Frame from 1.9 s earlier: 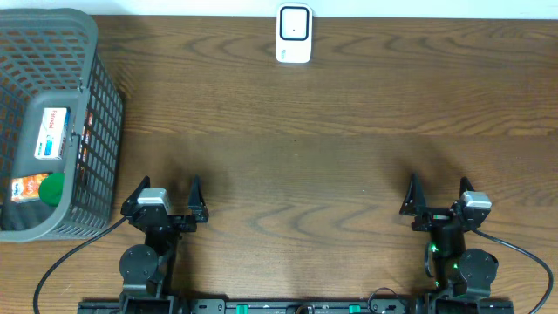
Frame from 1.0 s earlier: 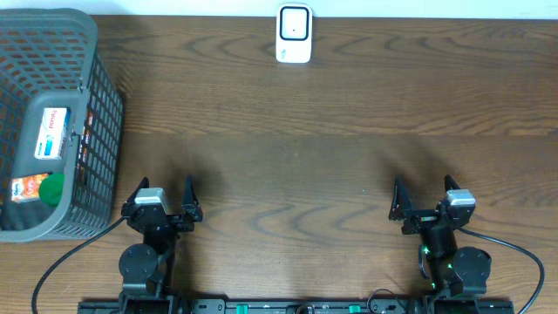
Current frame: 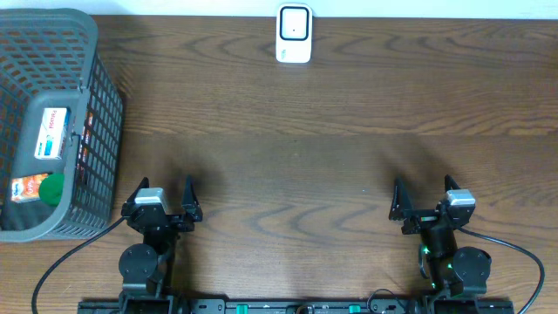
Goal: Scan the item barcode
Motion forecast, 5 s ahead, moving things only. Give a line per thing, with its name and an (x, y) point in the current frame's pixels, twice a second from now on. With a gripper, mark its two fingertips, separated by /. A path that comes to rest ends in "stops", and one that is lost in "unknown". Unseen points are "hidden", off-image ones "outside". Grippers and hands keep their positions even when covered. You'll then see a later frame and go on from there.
robot's left gripper: (148, 180)/(188, 177) (148, 180)/(188, 177) (148, 180)/(188, 177) (148, 180)/(188, 177) (148, 180)/(188, 177) (151, 179)/(190, 178) (156, 177)/(196, 178) (154, 143)/(198, 150) (141, 134)/(190, 141) (54, 118)/(119, 109) outside/(40, 44)

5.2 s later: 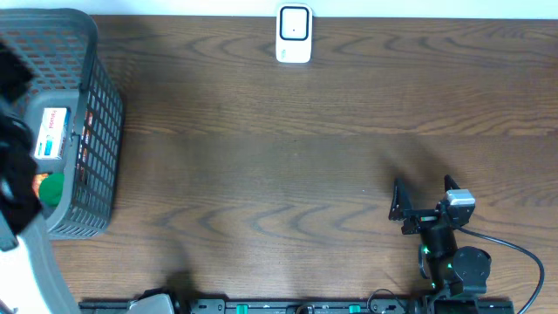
robot's left gripper: outside outside outside (19, 212)/(42, 179) (27, 215)/(51, 183) (36, 198)/(64, 169) (41, 210)/(67, 181) (50, 215)/(75, 187) (54, 213)/(74, 190) (56, 215)/(75, 191) (46, 208)/(66, 183)

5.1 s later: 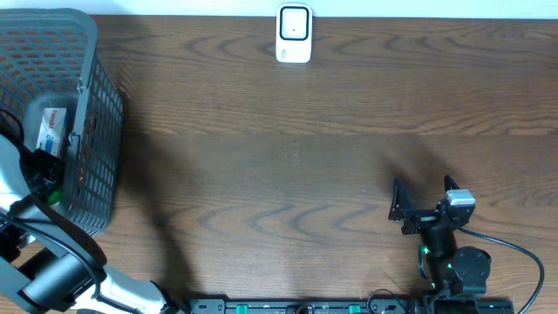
white jar with green lid: (51, 188) (27, 165) (27, 135) (26, 105) (72, 81) (148, 61) (216, 97) (247, 123) (254, 130) stops
robot's left gripper: (46, 207)/(66, 183) (11, 180)/(31, 151) outside/(19, 124) (8, 125)/(24, 94) (48, 102)/(65, 74) (136, 79)/(161, 61) (199, 105)/(228, 95) (232, 126)/(259, 121) (241, 138)/(267, 135) (240, 138)/(273, 135) (228, 104)/(270, 100)

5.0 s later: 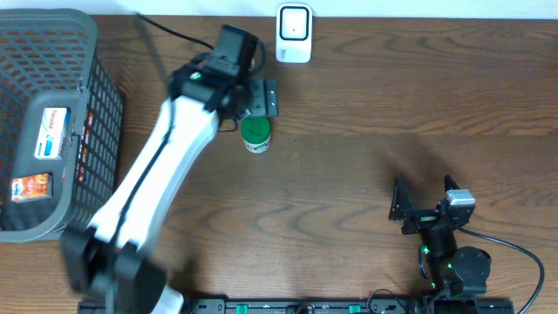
white Panadol box: (52, 133) (52, 133) (52, 133) (52, 133) (50, 133) (48, 133) (51, 133) hidden (63, 132) (65, 129) (69, 125)
robot's left gripper: (228, 104)/(270, 100) (2, 94)/(51, 50) outside (6, 139)/(49, 121) (26, 147)/(67, 136) (33, 142)/(67, 133) (43, 142)/(65, 135) (39, 137)/(62, 130) outside/(19, 94) outside/(36, 100) (30, 141)/(57, 115)

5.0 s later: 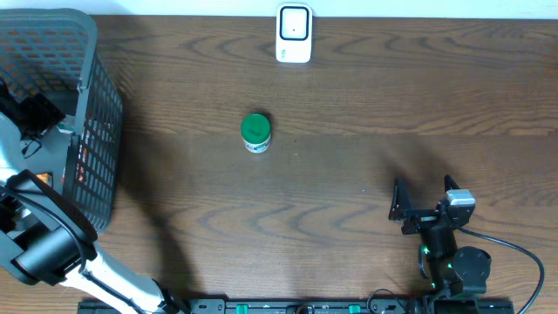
white Panadol box: (69, 125) hidden hidden hidden hidden hidden hidden (42, 96) (44, 81) (106, 70) (206, 68)
robot's left gripper: (30, 141)/(57, 115) (51, 132)/(72, 99) (65, 133)/(82, 104) (76, 135)/(86, 117) (73, 124)/(77, 116) (73, 123)/(77, 117) (59, 110)/(62, 104) (18, 88)/(21, 81) outside (66, 41)/(70, 32) (193, 45)/(199, 38)

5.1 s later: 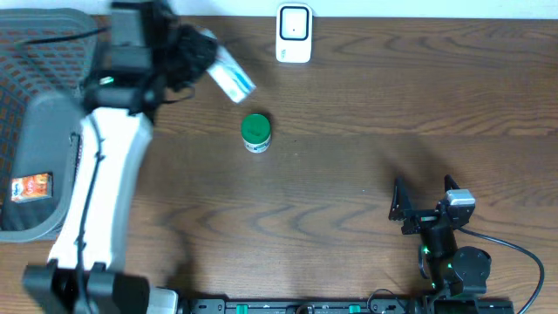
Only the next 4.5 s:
white Panadol box: (226, 68) (309, 115) (347, 147) (344, 147) stops
robot's left gripper: (218, 52)/(224, 47) (306, 99)/(315, 95) (340, 137)/(349, 135) (313, 130)/(334, 125) (252, 43)/(283, 35) (12, 97)/(33, 58) outside/(13, 95) (14, 137)/(54, 124) (48, 147)/(84, 141) (60, 144)/(96, 141)

